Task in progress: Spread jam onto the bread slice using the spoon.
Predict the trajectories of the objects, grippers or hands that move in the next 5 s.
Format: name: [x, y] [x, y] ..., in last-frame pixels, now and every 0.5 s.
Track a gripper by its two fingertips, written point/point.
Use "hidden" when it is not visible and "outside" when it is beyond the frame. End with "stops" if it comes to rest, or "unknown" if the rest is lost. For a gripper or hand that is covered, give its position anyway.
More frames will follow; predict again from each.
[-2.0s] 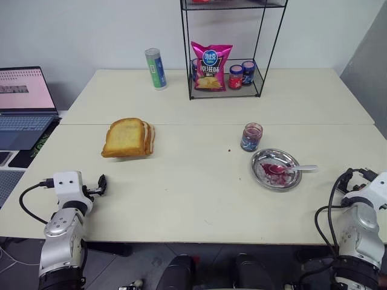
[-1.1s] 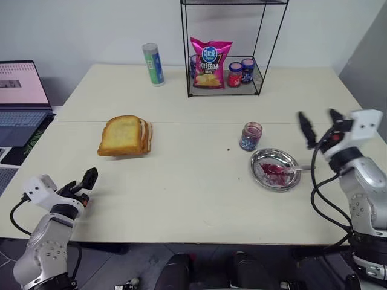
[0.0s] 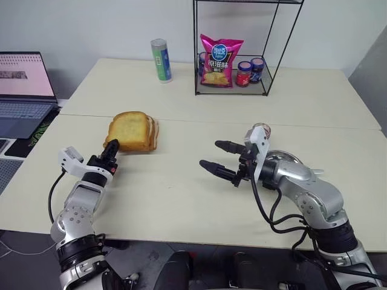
golden toast slice: [129, 132] [129, 129] [199, 137] [205, 171] [173, 157] [124, 123] [126, 130] stops
white bread slice with purple stain: [131, 134] [131, 132] hidden [204, 173] hidden hidden [126, 134] stops
left gripper: [116, 140]/[112, 150] [114, 138]/[112, 141] [175, 137]/[173, 141] [182, 167]/[181, 170] [151, 154]/[150, 157] [104, 125]/[102, 126] [114, 140]/[111, 141] [126, 147]/[117, 153] [121, 136]/[118, 147] [125, 133]/[121, 144] [122, 134]/[119, 141]
right gripper: [200, 162]/[215, 143] [201, 157]/[216, 139] [226, 170]/[240, 153] [232, 174]/[248, 158] [230, 171]/[245, 156] [224, 167]/[239, 152] [223, 165]/[238, 150] [220, 164]/[235, 150] [218, 161]/[233, 147] stops

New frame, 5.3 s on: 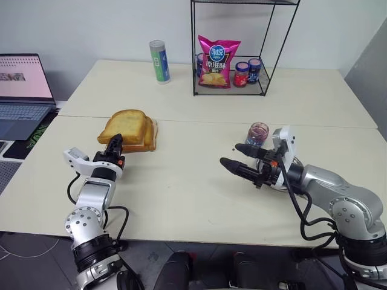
golden toast slice: [125, 127] [124, 129] [123, 129] [123, 129] [124, 129] [127, 128] [134, 123] [179, 127] [205, 175] [212, 181] [209, 180]
left gripper: [120, 134]/[118, 140] [119, 140]/[117, 145] [108, 139]/[102, 143] [118, 139]/[102, 141] [125, 140]/[102, 139] [118, 139]/[109, 139] [118, 126]/[115, 126] [155, 125]/[153, 124] [184, 171]/[183, 168] [194, 171]/[191, 167] [183, 164]/[171, 151]
right gripper: [220, 160]/[235, 146] [220, 161]/[235, 147] [220, 161]/[235, 147] [219, 160]/[234, 146] [218, 160]/[233, 146] [217, 160]/[232, 146] [216, 160]/[232, 145] [227, 161]/[241, 145] [233, 170]/[249, 154] [236, 172]/[254, 158] [258, 166]/[280, 160]

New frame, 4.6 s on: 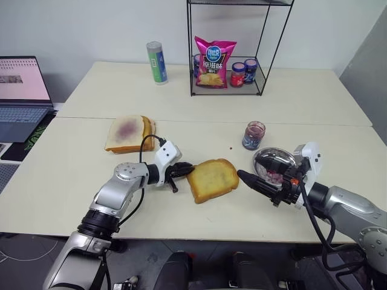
white bread slice with purple stain: [125, 134] [122, 135] [120, 136] [119, 137] [118, 137] stops
metal spoon: hidden [291, 167] [290, 166] [289, 166] [287, 163] [285, 159] [284, 138] [275, 109] [261, 114] [253, 123] [252, 120]
left gripper: [195, 168]/[192, 164] [180, 163]/[166, 147] [205, 167]/[193, 144] [227, 172]/[218, 143] [229, 173]/[219, 143] [230, 173]/[220, 143] [225, 166]/[213, 139] [222, 150]/[207, 127] [225, 145]/[209, 123] stops
right gripper: [237, 172]/[255, 159] [263, 164]/[287, 161] [286, 156]/[296, 164] [301, 148]/[302, 166] [302, 149]/[302, 161] [302, 150]/[301, 158] [303, 124]/[302, 131] [292, 88]/[292, 95] [266, 96]/[267, 100] [249, 108]/[251, 111] [253, 104]/[254, 108]

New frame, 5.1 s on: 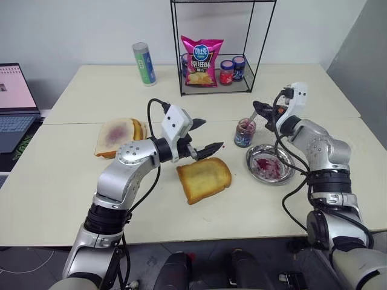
metal spoon: [252, 118] [258, 116] [260, 114] [260, 111] [257, 108] [258, 113] [253, 119] [252, 121] [256, 120] [259, 117] [260, 113]
left gripper: [223, 143]/[206, 121] [225, 143]/[207, 121] [224, 143]/[207, 121] [219, 143]/[203, 120] [214, 145]/[199, 121] [216, 146]/[201, 123] [216, 146]/[201, 123] stops
right gripper: [254, 102]/[255, 106] [265, 98]/[266, 102] [273, 95]/[274, 101] [275, 93]/[275, 99] [270, 89]/[271, 94] [267, 91]/[268, 96] [252, 102]/[254, 106] [254, 106]/[255, 110] [263, 103]/[264, 108] [269, 99]/[270, 104] [274, 97]/[274, 102]

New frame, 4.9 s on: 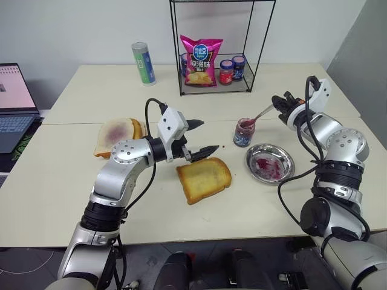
white bread slice with purple stain: [114, 138] [114, 138] [112, 138] [105, 143] [109, 140] stops
metal spoon: [260, 115] [261, 108] [254, 94] [218, 118] [202, 158] [211, 155] [209, 156] [206, 163] [207, 169] [207, 166] [206, 158]
left gripper: [220, 146]/[204, 122] [218, 147]/[204, 123] [215, 146]/[201, 120] [189, 167]/[172, 143] [180, 195]/[162, 172] [183, 191]/[166, 168] [183, 196]/[167, 172] [182, 202]/[167, 177] [181, 202]/[167, 176] [182, 198]/[166, 173] [182, 196]/[167, 171]
right gripper: [273, 97]/[273, 103] [278, 94]/[278, 100] [275, 80]/[273, 87] [235, 95]/[235, 100] [204, 135]/[207, 140] [208, 135]/[210, 139] [210, 135]/[212, 139] [210, 141]/[212, 146] [211, 147]/[212, 152] [209, 144]/[211, 149] [209, 135]/[211, 140]

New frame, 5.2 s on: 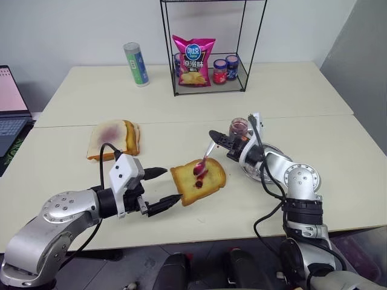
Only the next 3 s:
metal spoon: [206, 155] [206, 166] [206, 169] [219, 160] [235, 149] [261, 146] [282, 153]
left gripper: [183, 195]/[167, 170] [183, 194]/[167, 169] [181, 198]/[166, 173] [188, 196]/[176, 169] [198, 194]/[189, 165] [215, 194]/[210, 161] [230, 195]/[229, 164]
right gripper: [209, 132]/[211, 137] [209, 141]/[210, 146] [207, 147]/[209, 151] [224, 135]/[225, 140] [244, 123]/[245, 128] [275, 122]/[276, 129] [298, 137]/[297, 143]

